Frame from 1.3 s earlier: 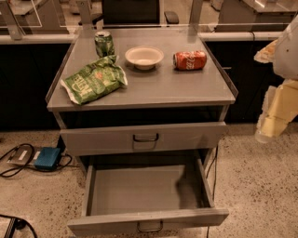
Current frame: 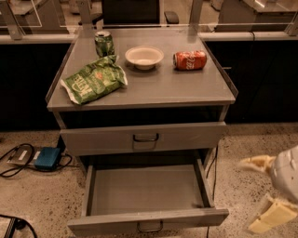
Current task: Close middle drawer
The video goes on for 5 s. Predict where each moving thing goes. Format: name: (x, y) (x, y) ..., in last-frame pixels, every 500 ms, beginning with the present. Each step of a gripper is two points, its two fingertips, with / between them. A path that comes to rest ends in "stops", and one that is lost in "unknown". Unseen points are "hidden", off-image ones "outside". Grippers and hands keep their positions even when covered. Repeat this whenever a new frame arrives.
grey drawer with metal handle: (147, 194) (147, 194) (147, 194) (147, 194) (147, 194) (147, 194) (147, 194) (147, 194) (147, 194) (147, 194) (147, 187)
robot gripper: (238, 165)/(248, 230) (228, 198)/(231, 220) (224, 210)/(225, 217) (221, 213)/(222, 219) (213, 219)/(214, 225) (204, 226)/(205, 231) (189, 231)/(190, 236) (183, 231)/(185, 236) (181, 231)/(183, 236) (178, 222)/(182, 236) (180, 209)/(182, 236)

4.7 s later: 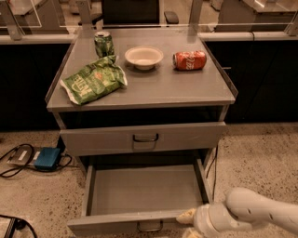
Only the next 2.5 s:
grey drawer with metal handle: (147, 194) (147, 184) (146, 173) (146, 170) stops
robot gripper: (177, 218)/(182, 236) (182, 203)/(182, 236) (182, 193)/(176, 232) (182, 192)/(177, 217) (185, 187)/(179, 218) (189, 182)/(180, 225)

